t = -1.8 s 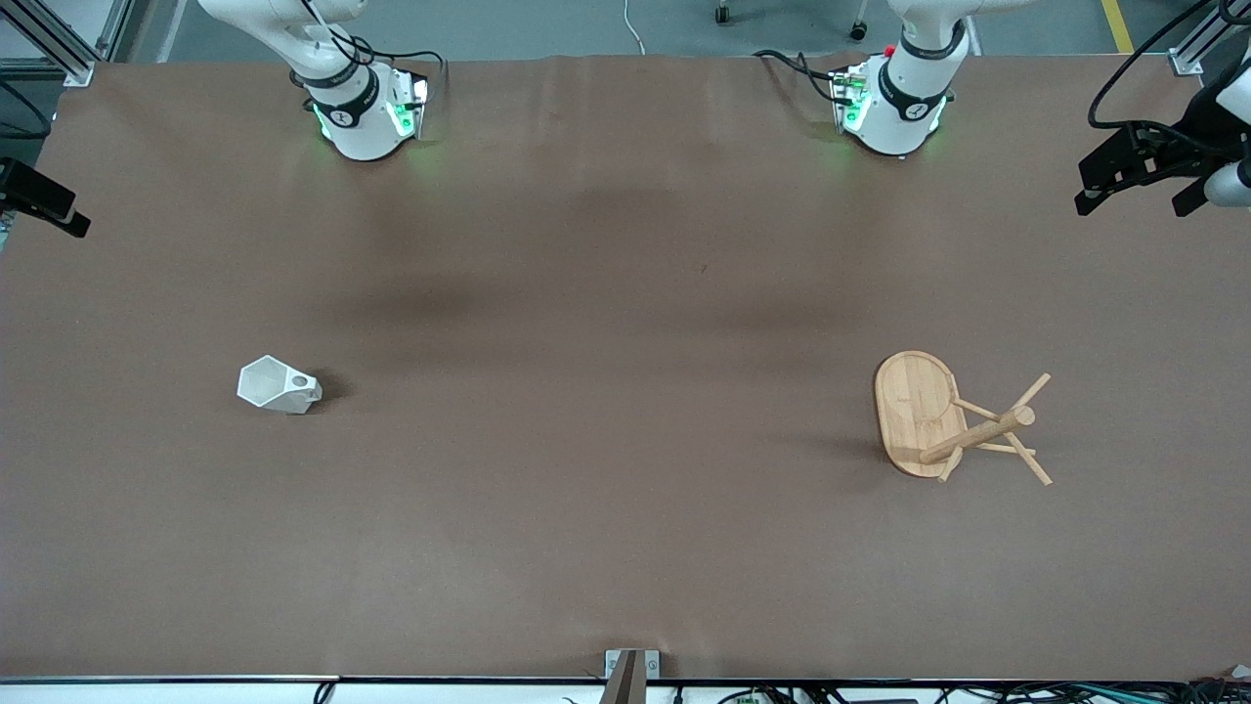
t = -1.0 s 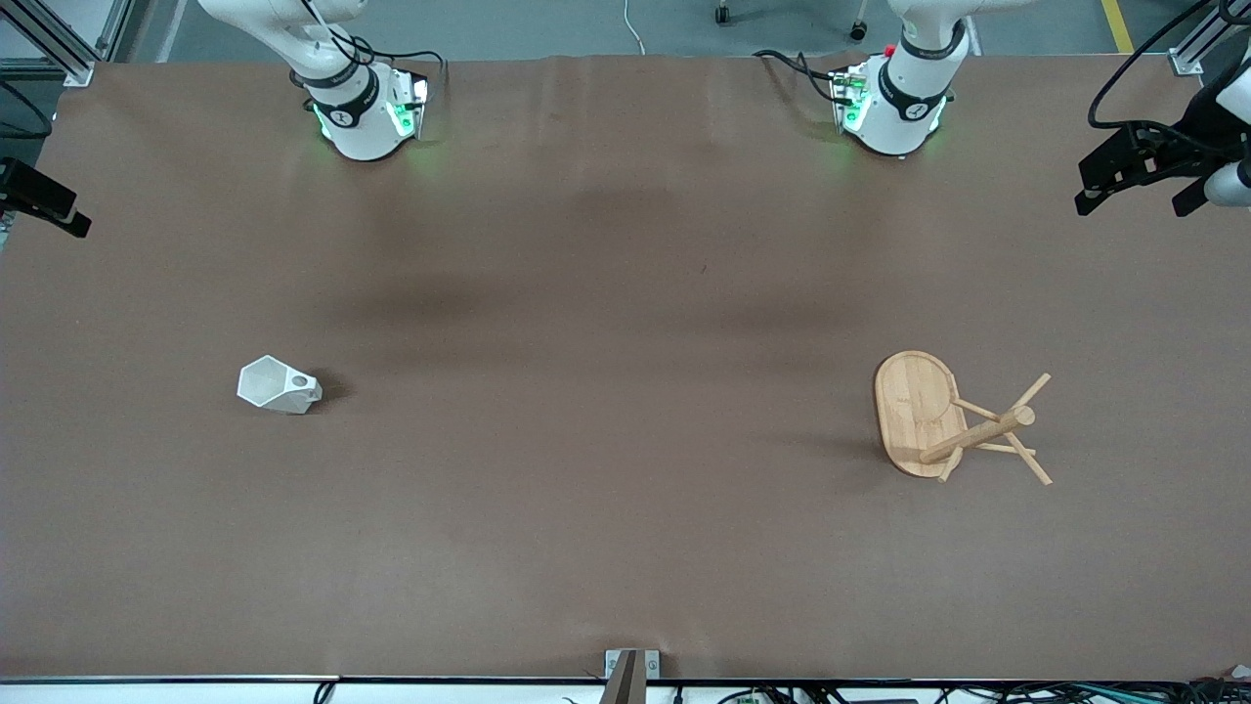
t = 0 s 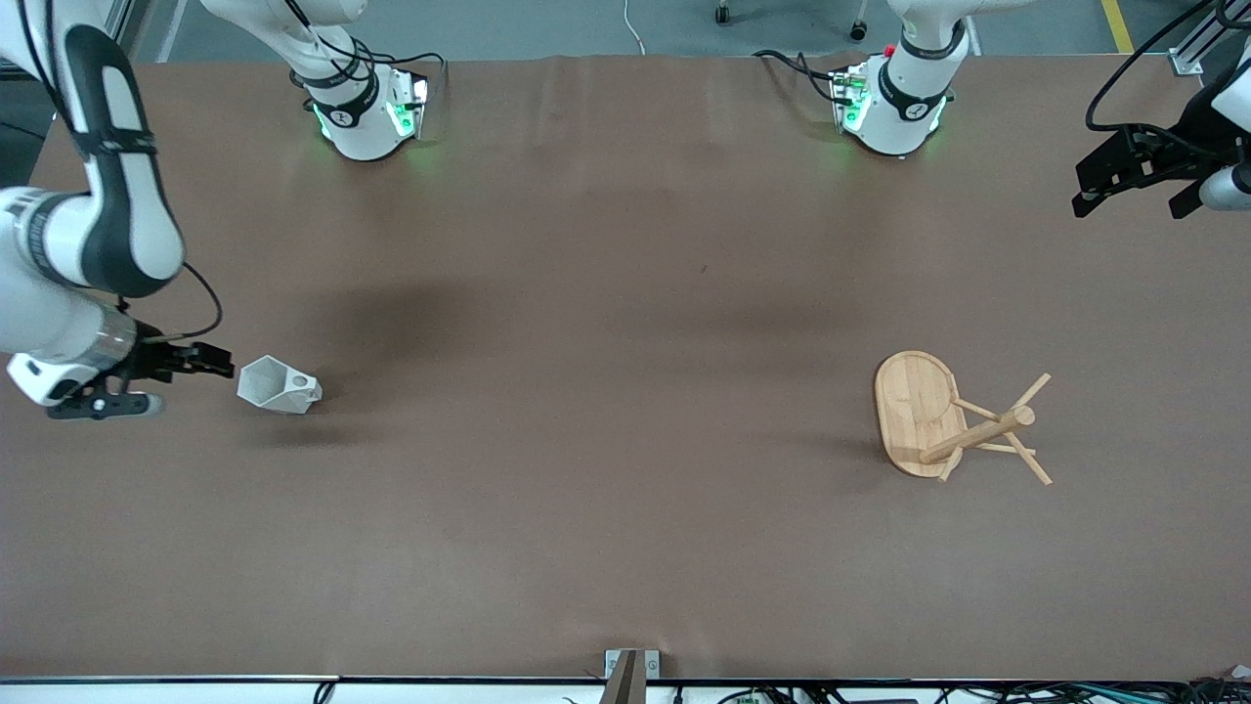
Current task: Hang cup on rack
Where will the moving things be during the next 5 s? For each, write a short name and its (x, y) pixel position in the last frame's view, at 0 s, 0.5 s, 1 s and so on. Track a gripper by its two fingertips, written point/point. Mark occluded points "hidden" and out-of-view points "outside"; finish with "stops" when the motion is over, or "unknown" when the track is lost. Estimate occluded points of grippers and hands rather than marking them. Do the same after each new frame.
white faceted cup: (279, 385) (279, 385) (279, 385) (291, 374) (372, 348) (551, 277) (655, 239) (682, 219) stops
robot's left gripper: (1080, 211)/(1169, 212) (1077, 213)/(1166, 214) (1075, 214)/(1164, 216) (1069, 217)/(1157, 219) (1060, 212)/(1147, 216) (892, 153)/(970, 181) (728, 123)/(791, 172) (694, 148)/(739, 205) (690, 172)/(726, 232) (697, 183)/(728, 243) (692, 187)/(720, 241)
robot's right gripper: (169, 376)/(227, 372) (217, 390)/(264, 381) (241, 391)/(261, 388) (250, 384)/(252, 383) (350, 359)/(352, 358) (550, 292)/(551, 291) (645, 253)/(646, 252) (673, 230)/(674, 228) stops

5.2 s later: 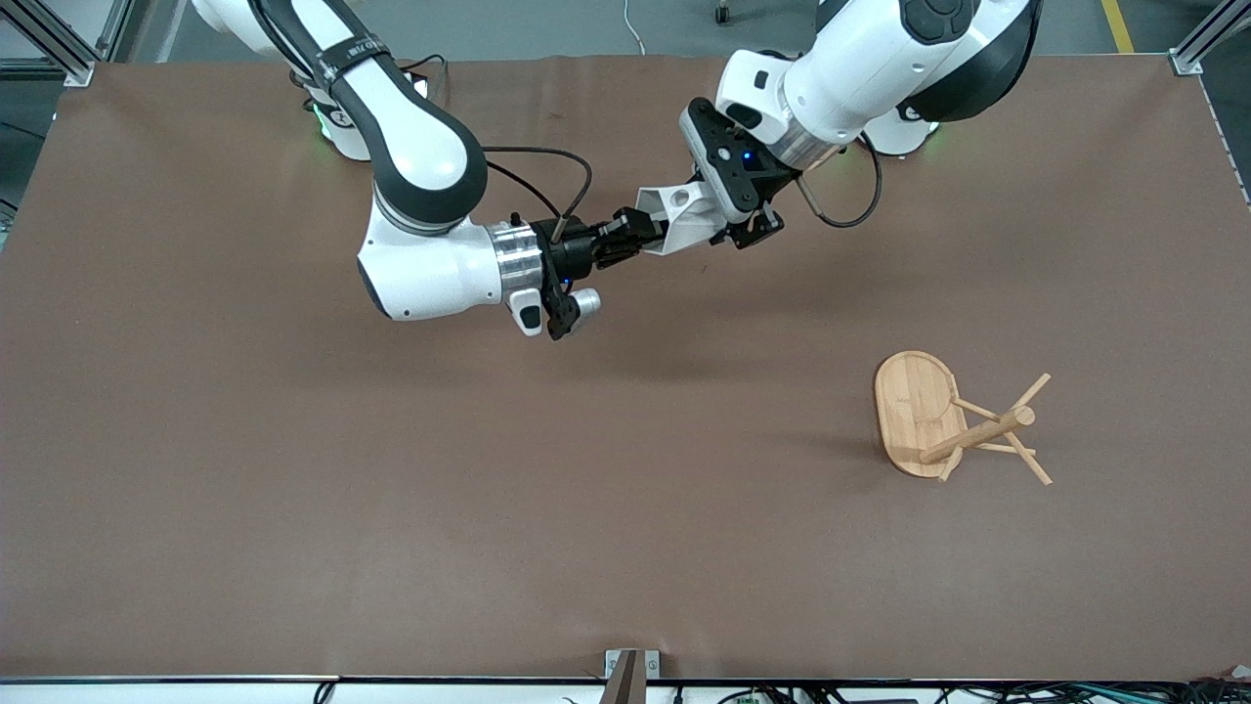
white faceted cup: (686, 217) (684, 221) (679, 227) (719, 267) (771, 316) (817, 351) (855, 361) (884, 370) (905, 379) (915, 386) (922, 392)
robot's left gripper: (691, 191)/(715, 238) (690, 194)/(713, 242) (690, 199)/(714, 246) (703, 238)/(736, 279) (747, 292)/(790, 316) (787, 318)/(832, 327) (827, 329)/(871, 337) (864, 336)/(906, 348) (889, 345)/(930, 358) (899, 354)/(941, 366) (898, 359)/(939, 371)
robot's right gripper: (677, 227)/(678, 225) (671, 222)/(679, 214) (556, 298)/(588, 271) (352, 347)/(394, 332) (142, 337)/(209, 320) (36, 233)/(117, 232) (4, 235)/(90, 245) stops

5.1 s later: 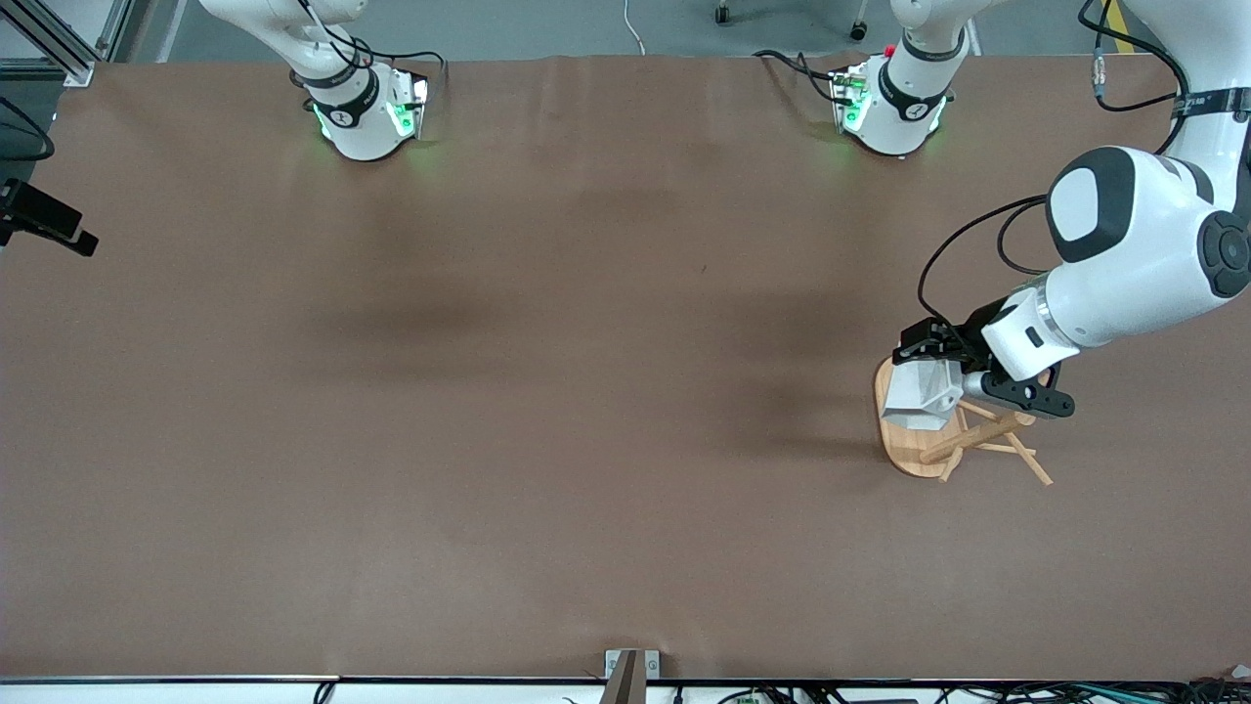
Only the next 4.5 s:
white faceted cup: (923, 393) (926, 395) (930, 398) (935, 400) (945, 402) (957, 429) stops
robot's left gripper: (898, 359)/(939, 371) (897, 362)/(937, 374) (907, 366)/(947, 376) (909, 367)/(949, 377) (917, 370)/(956, 379) (923, 371)/(965, 380) (936, 353)/(991, 365) (976, 297)/(1047, 306) (1054, 221)/(1135, 228) (1054, 191)/(1138, 198)

